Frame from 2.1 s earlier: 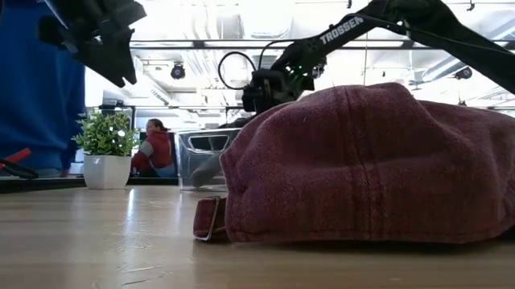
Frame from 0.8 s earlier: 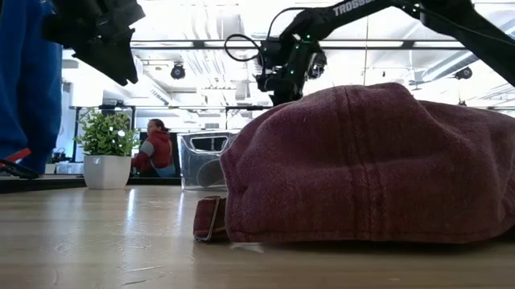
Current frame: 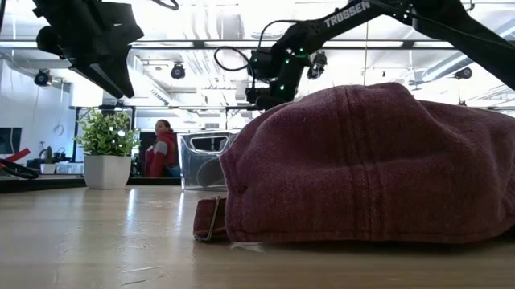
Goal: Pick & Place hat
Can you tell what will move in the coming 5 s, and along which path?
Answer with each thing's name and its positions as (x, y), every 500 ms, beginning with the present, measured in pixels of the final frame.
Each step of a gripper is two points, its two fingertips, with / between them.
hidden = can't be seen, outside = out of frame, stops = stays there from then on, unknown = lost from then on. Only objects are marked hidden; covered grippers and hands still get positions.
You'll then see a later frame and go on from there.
clear plastic bin: (221, 160) (225, 160) (229, 160) (229, 160) (227, 160) (242, 160) (242, 160) (257, 160) (266, 159) stops
gray cap: (229, 165) (232, 164) (235, 164) (235, 164) (232, 164) (245, 164) (245, 164) (259, 163) (266, 163) stops
robot's left gripper: (120, 93)/(130, 93) (122, 93)/(132, 93) (125, 93)/(135, 91) (125, 94)/(135, 92) (126, 93)/(136, 92) (129, 93)/(139, 90) (131, 92)/(141, 89) (133, 91)/(142, 89) (134, 91)/(144, 88) (147, 85)/(155, 82) (166, 75)/(168, 67)
robot's right gripper: (263, 144)/(266, 144) (263, 163)/(266, 162) (276, 150)/(276, 149) (272, 139)/(272, 136) (269, 163)/(266, 162) (282, 149)/(279, 151) (290, 139)/(289, 139) (298, 169)/(297, 167) (291, 146)/(291, 143) (317, 107)/(317, 110) (425, 86)/(426, 100)

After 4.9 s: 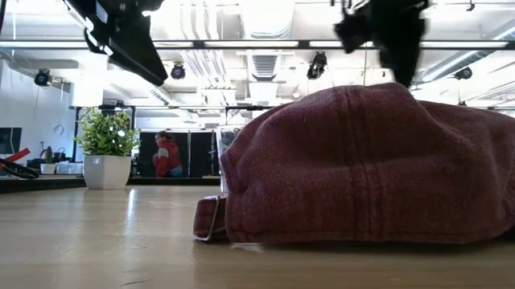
maroon cap: (378, 167) (383, 167) (387, 168) (371, 169) (339, 177) (311, 183) (264, 180) (271, 157) (277, 158) (297, 99) (270, 10)
robot's left gripper: (160, 80)/(164, 75) (184, 72)/(187, 51) (235, 78)/(237, 55) (254, 150)/(257, 137) (231, 191)/(234, 186) (254, 178)/(261, 172) (232, 197)/(238, 193) (252, 181)/(259, 172) (232, 180)/(238, 173) (157, 58)/(166, 39) (196, 58)/(210, 41)
robot's right gripper: (406, 89)/(406, 98) (505, 113)/outside outside outside (471, 156)/(498, 194) (435, 130)/(449, 160) (364, 139)/(372, 155) (328, 82)/(331, 91) (320, 87)/(321, 88) outside outside

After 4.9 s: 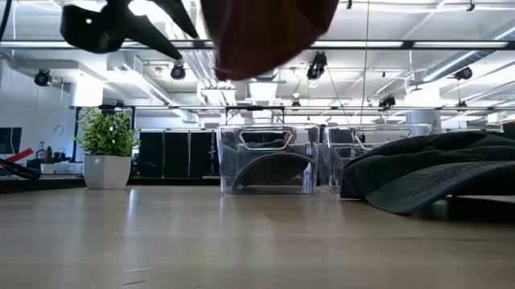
maroon cap: (268, 12) (276, 4) (262, 3) (257, 4) (261, 10) (230, 16) (227, 14) (232, 13) (225, 12) (252, 13) (286, 16)
robot's left gripper: (181, 53)/(195, 37) (208, 40)/(220, 22) outside outside outside (263, 2)/outside outside outside outside outside outside

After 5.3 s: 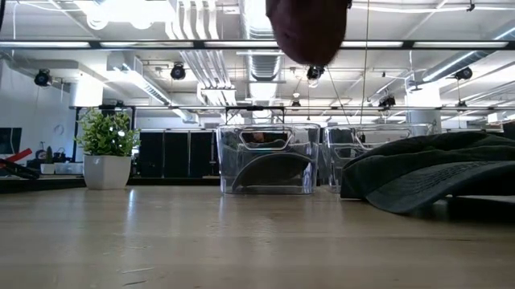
maroon cap: (307, 18) (331, 57) (354, 97) (367, 126) (363, 141) (364, 149) (372, 147) (377, 146) (375, 149) (371, 153) (366, 153)
robot's left gripper: outside (183, 19)/outside (214, 8)/outside (216, 14)/outside (212, 22)/(223, 8) (209, 34)/(219, 21) (205, 42)/(216, 28) (204, 43)/(217, 26) (203, 45)/(216, 27) stops
robot's right gripper: outside outside (371, 36)/(371, 36) (370, 86)/(371, 86) (364, 127)/(369, 129) (338, 110)/(353, 114) (381, 90)/(391, 94) (385, 91)/(377, 89) (395, 103)/(382, 101) (412, 118)/(397, 117) (415, 125)/(399, 123)

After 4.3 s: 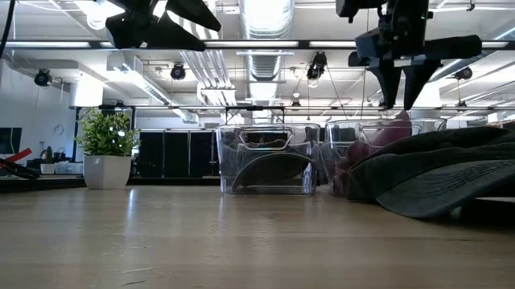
maroon cap: (373, 153) (368, 153) (363, 153) (376, 144) (399, 130) (372, 118) (385, 149) (376, 152) (371, 153) (363, 153) (344, 157)
clear plastic bin: (268, 159) (264, 159) (260, 159) (254, 159) (246, 159) (246, 159) (246, 159) (244, 159) (242, 159) (239, 159) (235, 159)
gray cap: (270, 165) (266, 165) (263, 165) (257, 165) (249, 165) (249, 165) (249, 165) (246, 165) (244, 165) (242, 165) (238, 165)
clear plastic bin: (381, 157) (376, 157) (370, 157) (366, 158) (362, 158) (362, 157) (365, 158) (357, 159) (352, 159) (348, 160) (338, 161)
robot's left gripper: (202, 45)/(216, 28) (202, 47)/(216, 30) (201, 48)/(216, 31) (200, 48)/(215, 31) (200, 48)/(215, 31) (197, 53)/(211, 40) (187, 68)/(199, 61) (187, 71)/(199, 63) stops
robot's right gripper: (406, 110)/(392, 109) (414, 126)/(398, 123) (369, 112)/(355, 107) (384, 131)/(376, 128) (397, 86)/(397, 86) (379, 68)/(379, 68) (381, 127)/(381, 127) (378, 146)/(378, 146) (340, 121)/(349, 119) (389, 117)/(393, 113) (357, 154)/(363, 153)

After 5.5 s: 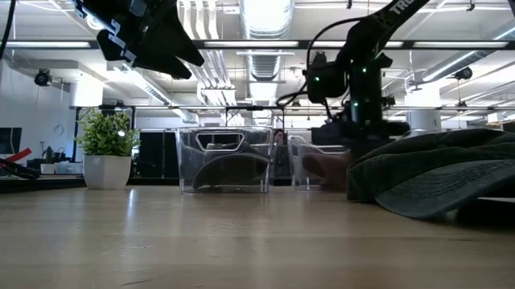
maroon cap: (346, 165) (358, 162) (354, 160) (379, 162) (384, 162) (387, 162) (405, 160) (441, 157) (448, 157) stops
clear plastic bin: (341, 163) (355, 162) (353, 162) (361, 162) (365, 162) (364, 162) (362, 159) (379, 156) stops
robot's right gripper: (369, 182)/(377, 180) (373, 146)/(380, 145) (346, 143)/(353, 143) (361, 165)/(368, 162) (333, 132)/(341, 131) (335, 147)/(342, 147) (318, 161)/(322, 163) (336, 133)/(340, 133) (381, 153)/(382, 151) (380, 132)/(379, 132) (412, 141)/(406, 141)

